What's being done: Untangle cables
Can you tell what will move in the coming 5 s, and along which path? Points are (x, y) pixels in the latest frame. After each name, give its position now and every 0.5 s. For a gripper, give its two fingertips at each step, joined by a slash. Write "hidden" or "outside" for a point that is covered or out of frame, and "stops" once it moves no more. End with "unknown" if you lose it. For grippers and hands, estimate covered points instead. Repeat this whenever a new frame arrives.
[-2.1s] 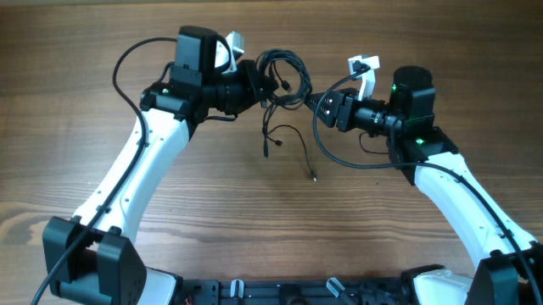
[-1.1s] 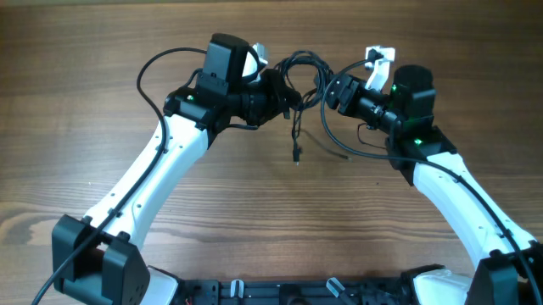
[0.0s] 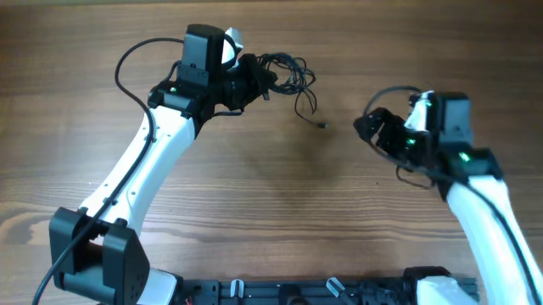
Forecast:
thin black cable: (294, 85) (282, 83) (269, 90) (279, 90) (286, 73) (284, 74) (298, 79) (303, 78) (279, 80) (281, 100) (321, 134)
thick black cable: (283, 74) (269, 74) (258, 85) (271, 87) (277, 67) (275, 68) (290, 72) (291, 67) (268, 68) (275, 91) (314, 132)
thin black cable: (288, 77) (275, 77) (263, 86) (275, 90) (282, 72) (281, 73) (295, 77) (295, 74) (270, 65) (283, 82) (341, 135)
robot's left gripper: (274, 77)/(275, 77) (262, 75)/(263, 75) (243, 87)/(243, 87) (276, 91)/(276, 90) (270, 63)/(270, 63) (265, 74)/(265, 74) (279, 81)/(279, 80) (292, 59)/(292, 58) (232, 37)/(232, 37) (282, 112)/(282, 112) (318, 141)/(318, 142)
robot's right gripper: (356, 123)/(385, 144) (381, 156)/(390, 199) (292, 107)/(302, 137) (288, 99)/(294, 131) (311, 129)/(327, 158) (307, 103)/(317, 134) (303, 87)/(310, 117) (313, 128)/(330, 155) (319, 147)/(347, 173) (323, 112)/(337, 107) (320, 143)/(325, 132)

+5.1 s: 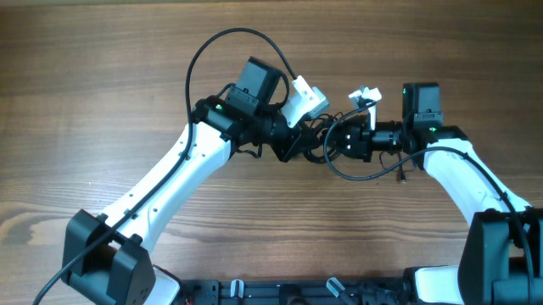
thin black cable: (329, 141) (331, 127) (324, 134) (293, 123) (286, 122) (280, 120) (275, 117) (271, 113) (277, 115) (308, 131) (317, 138)
thick black cable: (322, 141) (327, 119) (318, 124) (285, 112) (282, 108) (278, 103) (271, 99) (263, 94) (267, 95) (297, 114) (306, 118)
thin black cable: (352, 146) (353, 138) (348, 146) (326, 142) (308, 133) (290, 123) (280, 115) (270, 108) (271, 106) (302, 122) (311, 125)
robot's left gripper: (319, 143)/(319, 143) (279, 118)/(318, 116) (307, 138)/(326, 112) (284, 108)/(284, 108) (274, 90)/(274, 90) (272, 95)/(272, 95) (292, 117)/(292, 117) (284, 118)/(284, 119) (269, 109)/(269, 109) (290, 124)/(290, 124) (306, 132)/(306, 132)
robot's right gripper: (321, 138)/(323, 134) (329, 116)/(329, 116) (319, 118)/(320, 118) (312, 110)/(331, 125) (270, 125)/(273, 121) (279, 119)/(279, 118) (291, 107)/(292, 107) (280, 101)/(301, 103) (314, 108)/(334, 99) (316, 87)/(332, 71) (314, 62)/(340, 63)

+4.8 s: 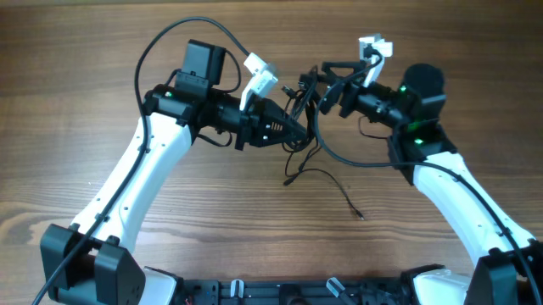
thin black cable: (309, 136) (329, 142) (323, 133) (309, 121) (312, 125) (314, 134) (336, 103) (327, 78) (314, 115) (245, 121) (293, 136)
thick black cable: (300, 119) (316, 116) (318, 115) (305, 105) (310, 111) (313, 115) (348, 80) (352, 53) (345, 89) (289, 107) (314, 110)
thin black cable: (303, 125) (322, 124) (322, 122) (309, 113) (314, 118) (320, 123) (346, 81) (344, 54) (340, 88) (289, 101) (312, 103)
robot's left gripper: (302, 132)/(302, 132) (306, 126)/(306, 126) (305, 122)/(305, 123) (295, 115)/(295, 115) (307, 129)/(307, 129) (312, 130)/(311, 130) (301, 104)/(301, 104) (280, 60)/(280, 60) (267, 60)/(267, 60) (264, 94)/(264, 94) (284, 106)/(284, 106)
robot's right gripper: (304, 77)/(325, 66) (338, 68)/(362, 77) (393, 58)/(395, 60) (334, 87)/(339, 82) (325, 59)/(332, 55) (324, 56)/(327, 56) (414, 43)/(415, 43) (441, 38)/(441, 38) (438, 93)/(438, 93) (387, 97)/(416, 111) (296, 118)/(309, 106)

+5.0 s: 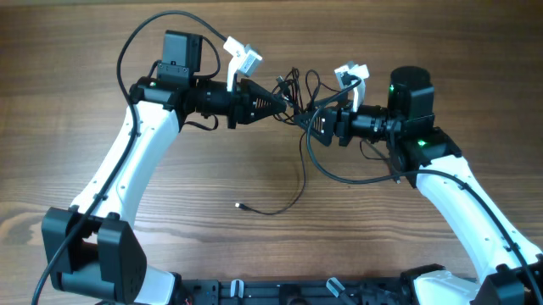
thin black cable: (293, 136) (264, 114) (234, 110) (217, 146) (219, 152) (301, 76) (271, 110) (277, 127) (301, 152) stops
thick black cable: (314, 110) (282, 107) (259, 108) (259, 126) (263, 127) (329, 89) (301, 112) (314, 120) (331, 142) stops
thin black cable: (312, 103) (266, 101) (236, 104) (249, 122) (255, 124) (327, 80) (299, 105) (335, 117) (344, 144) (350, 152) (356, 148)
robot's left gripper: (284, 106)/(284, 106) (260, 95)/(260, 95) (144, 82)/(146, 82) (192, 92)/(227, 87) (234, 138)/(238, 137) (281, 57)/(281, 57) (272, 50)/(272, 50) (260, 51)/(260, 51) (165, 38)/(183, 42) (284, 116)/(309, 118) (348, 155)/(362, 183)
robot's right gripper: (296, 118)/(309, 106) (300, 101)/(300, 101) (333, 80)/(352, 95) (319, 101)/(345, 117) (317, 104)/(345, 120) (307, 112)/(333, 122) (281, 105)/(304, 110) (288, 93)/(314, 115) (352, 131)/(385, 151) (375, 152)/(411, 174) (382, 134)/(410, 161)

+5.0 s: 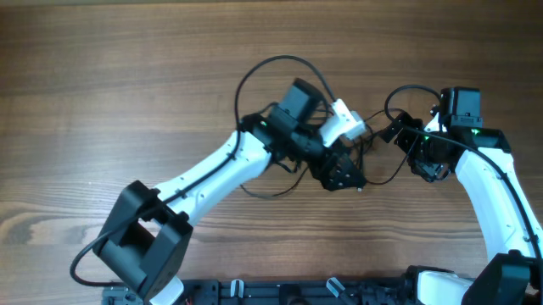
thin black cable: (301, 154) (296, 146) (276, 114) (267, 83) (267, 53) (381, 130) (345, 132) (330, 129) (332, 134) (314, 122) (275, 96)
thick black cable: (333, 144) (329, 138) (309, 118) (309, 105) (321, 97) (378, 131) (355, 145) (338, 146) (338, 149) (328, 146) (306, 138)
thin black cable: (356, 148) (347, 140) (308, 114) (308, 101) (333, 97) (395, 135) (366, 154) (354, 153) (355, 155) (343, 152) (313, 144)
robot's left gripper: (348, 155)/(362, 183) (385, 173)/(387, 174) (273, 46)/(273, 46) (258, 44)/(259, 44) (200, 29)/(200, 29) (111, 39)/(116, 40) (204, 76)/(221, 71) (297, 68)/(328, 94) (335, 115)/(335, 147) (346, 120)/(346, 120) (282, 50)/(282, 50)
robot's right gripper: (382, 134)/(410, 161) (382, 134)/(410, 161) (365, 126)/(393, 143) (257, 124)/(276, 94) (364, 39)/(365, 39) (435, 62)/(435, 62) (330, 53)/(330, 53) (347, 52)/(347, 53) (365, 52)/(365, 52) (379, 57)/(380, 58) (332, 104)/(357, 121)

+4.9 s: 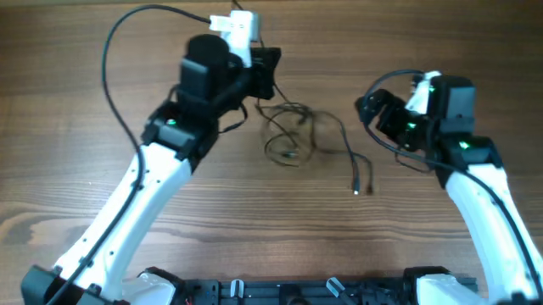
thin black cable: (277, 95) (267, 102) (208, 89) (203, 97) (167, 109) (172, 129) (174, 138) (182, 143) (196, 151) (211, 157) (217, 156)
thick black cable: (309, 137) (295, 142) (295, 147) (297, 147) (297, 143) (279, 144) (274, 142) (298, 127) (312, 119) stops
thin black cable: (316, 144) (301, 142) (304, 146) (307, 148) (311, 152) (290, 152) (288, 147) (316, 131) (332, 120) stops
robot's left gripper: (281, 52)/(281, 52) (271, 33)/(271, 33) (152, 24)/(152, 24) (172, 41)/(172, 41) outside (72, 20)/(72, 20) (166, 91)/(166, 91) (179, 102)/(179, 102) (202, 154)/(214, 152) (215, 156)/(237, 152) (236, 155)/(254, 153)
robot's right gripper: (357, 102)/(386, 121) (294, 125)/(304, 133) (305, 121)/(333, 125) (275, 120)/(276, 119) (344, 125)/(372, 129) (267, 122)/(296, 111) (236, 174)/(256, 145) (263, 91)/(263, 91) (342, 108)/(355, 111) stops

